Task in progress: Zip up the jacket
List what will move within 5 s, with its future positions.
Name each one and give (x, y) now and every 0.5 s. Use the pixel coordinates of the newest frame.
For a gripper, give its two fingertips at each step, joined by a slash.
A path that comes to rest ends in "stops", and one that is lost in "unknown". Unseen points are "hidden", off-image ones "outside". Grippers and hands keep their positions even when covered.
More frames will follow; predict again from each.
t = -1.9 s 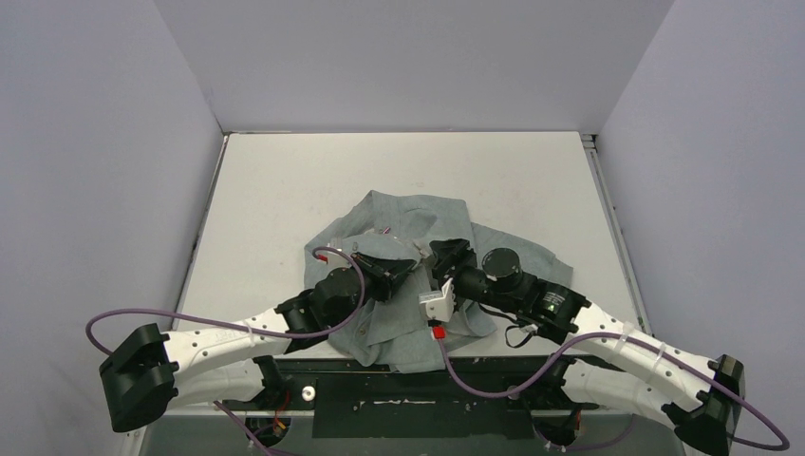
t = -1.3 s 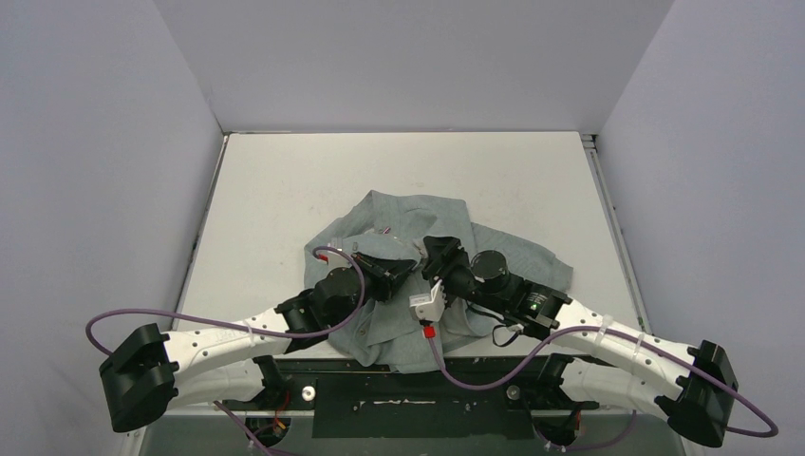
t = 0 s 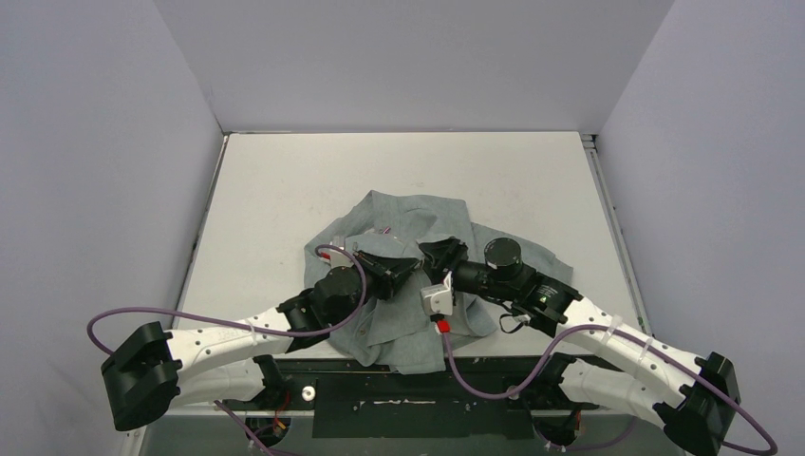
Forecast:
robot's left gripper: (417, 261)/(417, 261) (418, 261)/(418, 261) (418, 261)/(418, 261) (418, 261)/(418, 261) (419, 261)/(419, 261) (418, 263)/(418, 263) (419, 265)/(419, 264) (419, 265)/(419, 265) (407, 282)/(407, 282) (399, 287)/(399, 287) (399, 285)/(399, 285)
robot's right gripper: (420, 265)/(419, 252) (420, 266)/(418, 256) (417, 269)/(416, 263) (417, 267)/(417, 267) (417, 264)/(417, 264) (412, 257)/(412, 257) (407, 242)/(407, 242) (407, 246)/(407, 246) (412, 304)/(417, 284) (415, 230)/(430, 215) (402, 236)/(426, 222)

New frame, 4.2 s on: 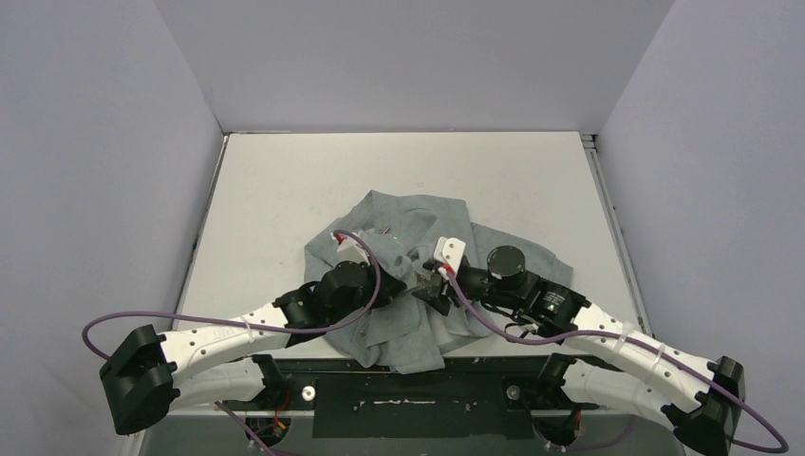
grey zip jacket: (420, 275) (420, 275) (420, 275) (420, 275) (420, 275) (418, 274) (420, 220) (424, 144) (420, 159) (414, 194) (416, 196)
robot's left gripper: (404, 285)/(404, 285) (399, 287)/(399, 287) (399, 285)/(399, 285) (403, 284)/(403, 284) (405, 283)/(405, 283) (400, 268)/(400, 268) (379, 167)/(379, 167) (359, 23)/(359, 23) (381, 199)/(381, 199) (381, 279)/(381, 279) (384, 279)/(384, 279)
robot's right gripper: (414, 294)/(421, 272) (410, 225)/(429, 210) (401, 245)/(427, 229) (401, 266)/(424, 248) (413, 266)/(417, 263) (442, 252)/(442, 252) (465, 144)/(466, 144) (492, 5)/(493, 4) (441, 199)/(441, 199) (452, 271)/(465, 272) (448, 274)/(462, 275)

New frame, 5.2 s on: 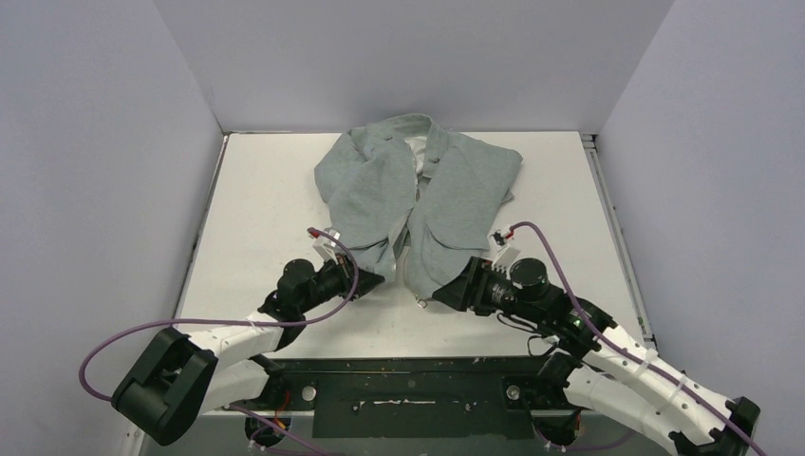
grey zip jacket: (416, 196) (416, 198) (416, 197) (416, 196) (415, 195) (415, 194) (415, 193) (414, 191) (414, 188) (404, 195) (403, 210)
robot's left gripper: (384, 278)/(384, 278) (382, 276)/(382, 276) (380, 273)/(380, 273) (380, 274)/(380, 274) (380, 274)/(380, 274) (379, 274)/(379, 274) (378, 274)/(379, 274) (377, 264)/(377, 264) (369, 229)/(369, 229) (365, 204)/(365, 204) (364, 185)/(364, 185)
robot's right gripper: (434, 299)/(447, 300) (419, 325)/(437, 323) (420, 299)/(434, 300) (410, 291)/(421, 291) (413, 286)/(418, 286) (409, 284)/(422, 284) (416, 285)/(421, 284) (424, 270)/(425, 270) (409, 257)/(409, 257) (410, 204)/(410, 203) (410, 189)/(410, 188)

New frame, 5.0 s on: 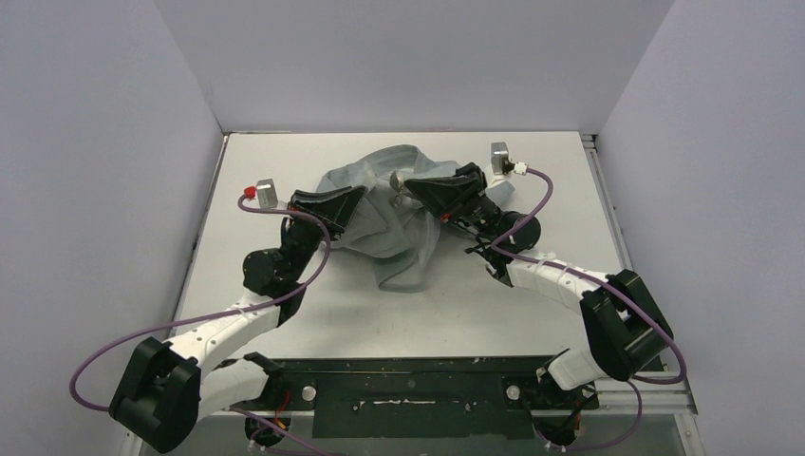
grey zip jacket: (402, 210) (402, 213) (402, 222) stops
robot's left gripper: (363, 186)/(364, 186) (379, 190)/(379, 190) (381, 196)/(382, 196) (385, 201)/(385, 201) (383, 203)/(383, 203) (385, 206)/(385, 206) stops
robot's right gripper: (410, 189)/(410, 188) (406, 191)/(406, 190) (426, 203)/(426, 202) (417, 208)/(417, 208) stops

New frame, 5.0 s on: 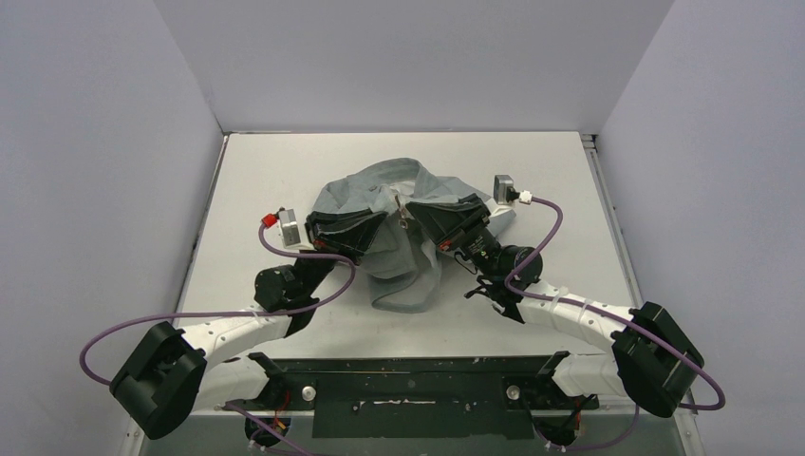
robot's left gripper: (384, 210)/(384, 210) (385, 211)/(385, 211) (386, 212)/(386, 213) (388, 215)/(388, 215) (385, 214)/(385, 214) (382, 212)/(382, 212) (382, 212)/(382, 212) (383, 214)/(383, 214) (384, 216)/(384, 216) (387, 219)/(387, 219) (387, 231)/(387, 231)

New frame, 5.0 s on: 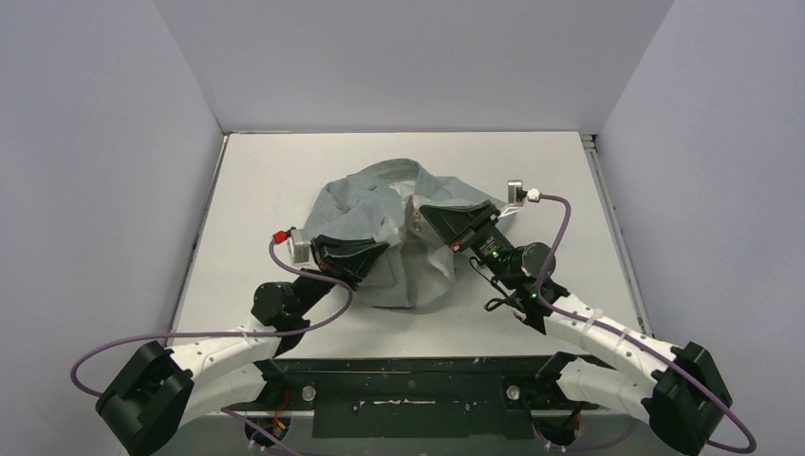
robot's left gripper: (387, 241)/(387, 241) (380, 304)/(380, 305) (376, 321)/(384, 319) (362, 306)/(379, 300) (367, 314)/(388, 306) (378, 306)/(392, 299) (383, 307)/(389, 304) (386, 309)/(394, 305) (391, 306)/(392, 305) (393, 295)/(393, 295) (398, 256)/(398, 256)
robot's right gripper: (425, 213)/(425, 213) (433, 259)/(433, 259) (435, 263)/(436, 263) (435, 262)/(436, 262) (436, 264)/(437, 264) (437, 263)/(438, 263) (439, 264)/(440, 264) (439, 265)/(440, 265) (440, 265)/(440, 265) (442, 257)/(442, 257) (444, 240)/(444, 240)

